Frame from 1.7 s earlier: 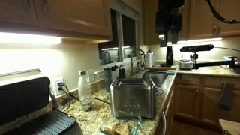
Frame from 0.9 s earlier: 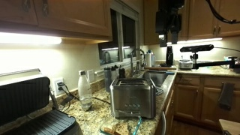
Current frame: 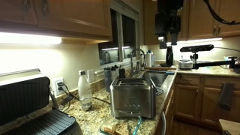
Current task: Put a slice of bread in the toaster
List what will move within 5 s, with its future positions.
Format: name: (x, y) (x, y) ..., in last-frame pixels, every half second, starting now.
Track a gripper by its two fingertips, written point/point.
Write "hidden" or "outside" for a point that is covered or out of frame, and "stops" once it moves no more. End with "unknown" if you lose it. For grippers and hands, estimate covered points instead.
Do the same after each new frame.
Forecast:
gripper: (173, 45)/(163, 48) (172, 49)/(162, 53) (170, 53)/(162, 58) (163, 58)/(157, 64) (151, 64)/(145, 72) (139, 71)/(132, 80) (133, 79)/(126, 89) (130, 85)/(122, 97) (125, 92)/(117, 104) (118, 95)/(108, 108) (115, 101)/(104, 114)

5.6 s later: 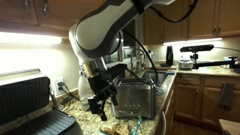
gripper: (115, 106)/(105, 120) (117, 108)/(106, 122) (117, 114)/(106, 129) (118, 118)/(107, 133) (118, 119)/outside (118, 120)/outside (118, 121)/outside (118, 120)/outside (117, 122)/outside (115, 127)/outside (111, 131)/(108, 133)

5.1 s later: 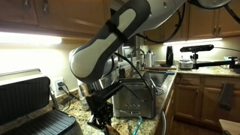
bread slice: (112, 132) (111, 127) (109, 122) (108, 117) (110, 109) (113, 100) (116, 90) (120, 83) (124, 77) (128, 72) (133, 70)
gripper: (111, 131)/(108, 133) (110, 126)/(108, 129) (108, 119)/(107, 121) (107, 111)/(105, 113) (107, 105)/(106, 106) (111, 95)/(109, 96) (116, 85)/(114, 86) (120, 78)/(118, 79) (124, 72)/(122, 73) (128, 66)/(127, 67) (133, 66)/(132, 67)

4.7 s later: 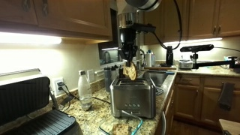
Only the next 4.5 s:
bread slice: (130, 71) (135, 70) (137, 70) (138, 70) (139, 72) (138, 73) (135, 75) (133, 76) (133, 77) hidden
gripper: (130, 66)/(128, 67) (135, 66)/(133, 66) (138, 65)/(137, 65) (137, 66)/(137, 66) (139, 67)/(139, 68) (138, 69)/(137, 70) (135, 71)/(134, 72) (132, 72)/(132, 73) (132, 74)/(131, 74) (132, 73)/(131, 75)

